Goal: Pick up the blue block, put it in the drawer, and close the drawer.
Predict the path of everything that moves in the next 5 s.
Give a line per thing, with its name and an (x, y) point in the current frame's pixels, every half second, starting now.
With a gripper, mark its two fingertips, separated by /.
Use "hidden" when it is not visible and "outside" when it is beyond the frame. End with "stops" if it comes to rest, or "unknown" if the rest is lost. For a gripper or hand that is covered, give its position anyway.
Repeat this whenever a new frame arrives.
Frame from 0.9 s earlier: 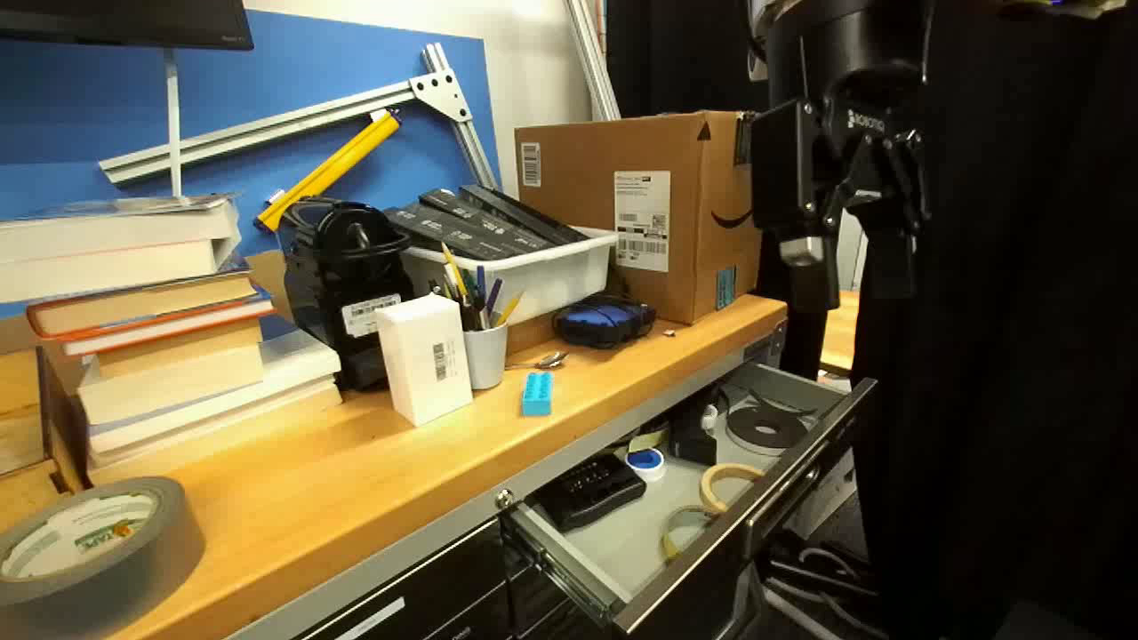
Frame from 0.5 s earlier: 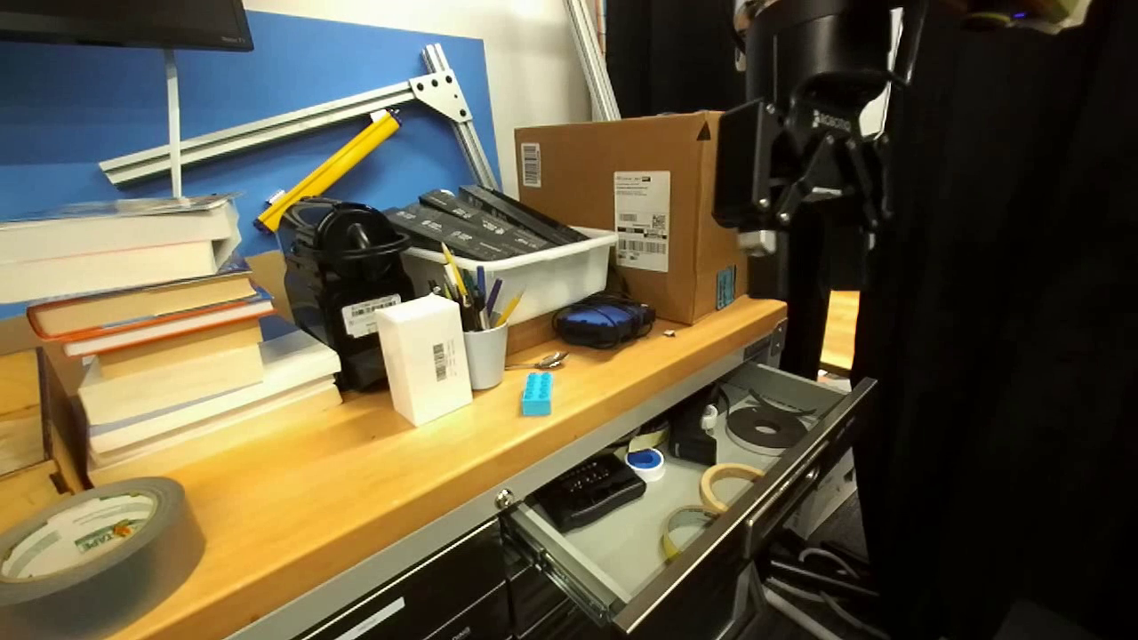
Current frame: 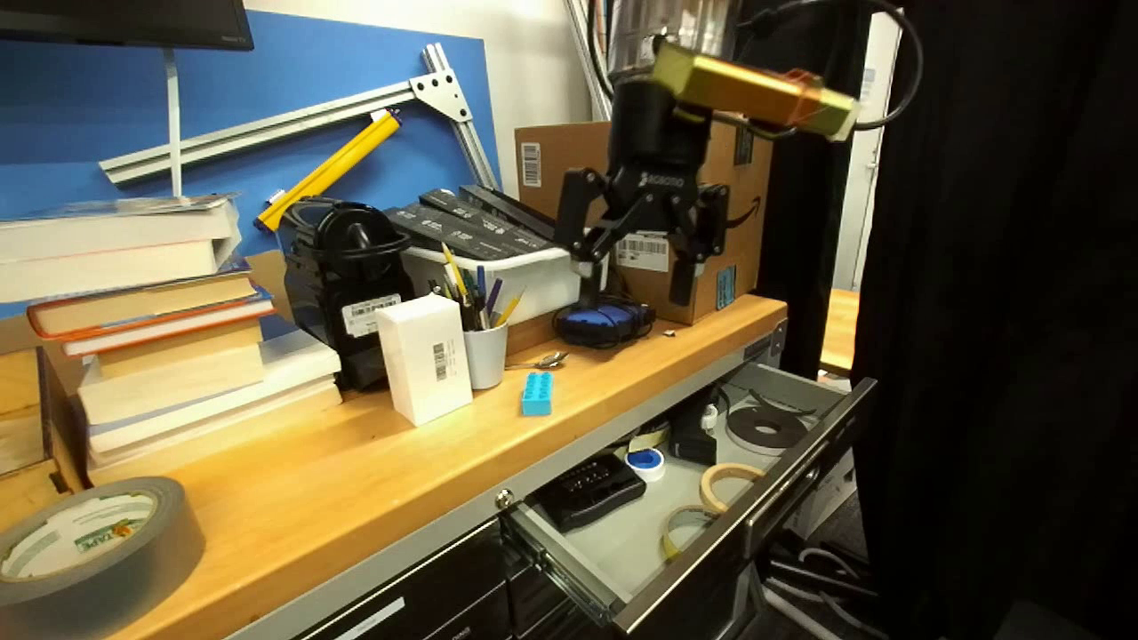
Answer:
blue block: (537, 395) (537, 395) (537, 395) (554, 392) (603, 397) (645, 430) (686, 463) (676, 478) (659, 489) (639, 480) (619, 467)
black-fronted drawer: (693, 494) (693, 494) (693, 494) (693, 494) (693, 494) (693, 494) (693, 494) (693, 494) (693, 494) (678, 490) (659, 485)
gripper: (677, 304)/(594, 308) (614, 359)/(537, 377) (577, 385)/(502, 399) (566, 385)/(530, 389) (632, 377)/(604, 381) (707, 413)/(678, 414) (707, 455)/(680, 453) (800, 469)/(723, 468) (954, 526)/(848, 541) (941, 582)/(838, 589) (859, 530)/(775, 523)

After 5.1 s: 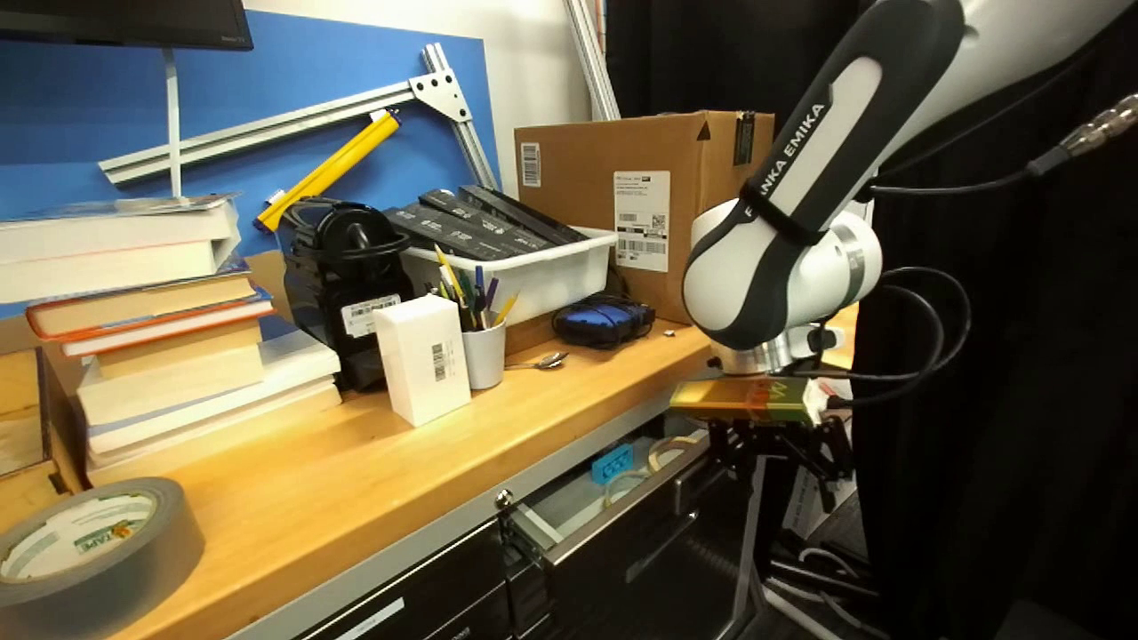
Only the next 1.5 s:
black-fronted drawer: (654, 484) (641, 461) stops
gripper: (831, 511)/(754, 501) (755, 490)/(694, 476) (742, 454)/(672, 439) (758, 343)/(670, 335)

